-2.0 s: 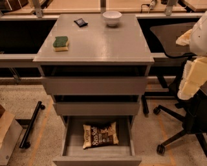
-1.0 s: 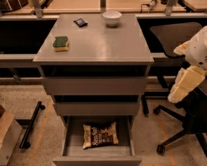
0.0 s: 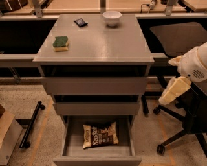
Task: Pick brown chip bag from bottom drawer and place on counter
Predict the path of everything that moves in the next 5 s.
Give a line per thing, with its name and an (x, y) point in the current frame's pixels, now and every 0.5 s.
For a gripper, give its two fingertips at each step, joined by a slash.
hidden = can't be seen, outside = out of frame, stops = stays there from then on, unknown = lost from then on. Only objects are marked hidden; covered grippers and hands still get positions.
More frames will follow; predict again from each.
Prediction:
white robot gripper with cream fingers: (162, 102)/(169, 62) (151, 109)/(158, 72) (137, 121)/(143, 87) (130, 126)/(138, 96) (128, 127)/(136, 98) (121, 129)/(131, 102) (114, 133)/(125, 108) (113, 134)/(124, 109) (111, 138)/(121, 115) (110, 140)/(119, 119) (108, 141)/(118, 121)

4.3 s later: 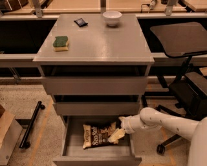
brown chip bag: (101, 136) (101, 136) (101, 136) (101, 136) (101, 136) (101, 136) (100, 136) (99, 138) (98, 139) (99, 140) (103, 139)
white robot gripper with cream fingers: (110, 140)/(119, 118) (109, 141)/(119, 120) (108, 142)/(118, 122) (107, 142)/(118, 124) (108, 140)/(118, 125) (107, 140)/(118, 126) (106, 139)/(114, 129) (106, 137)/(109, 132) (106, 137)/(108, 133) (106, 136)/(108, 133) (108, 135)/(109, 132)

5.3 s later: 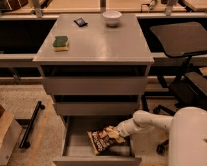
brown chip bag: (105, 139) (109, 128) (114, 118) (117, 110) (117, 110) (119, 106) (120, 93) (119, 76) (117, 67) (115, 64) (112, 55)
white robot gripper with cream fingers: (109, 135)/(110, 132) (111, 123)/(112, 119) (113, 111)/(114, 107) (114, 102)/(115, 98) (115, 102)/(116, 98) (118, 99)/(118, 94) (120, 85)/(120, 80) (119, 67)/(120, 61) (116, 57)/(117, 51) (114, 54)/(115, 48) (111, 42)/(112, 35)

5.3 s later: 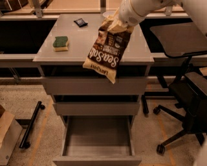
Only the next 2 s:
brown chip bag: (109, 48) (105, 37) (103, 33) (101, 37) (99, 37)
white robot gripper with cream fingers: (109, 30)/(109, 24) (105, 18)/(106, 13) (104, 16)/(105, 10) (105, 21)/(106, 14) (103, 26)/(105, 13)

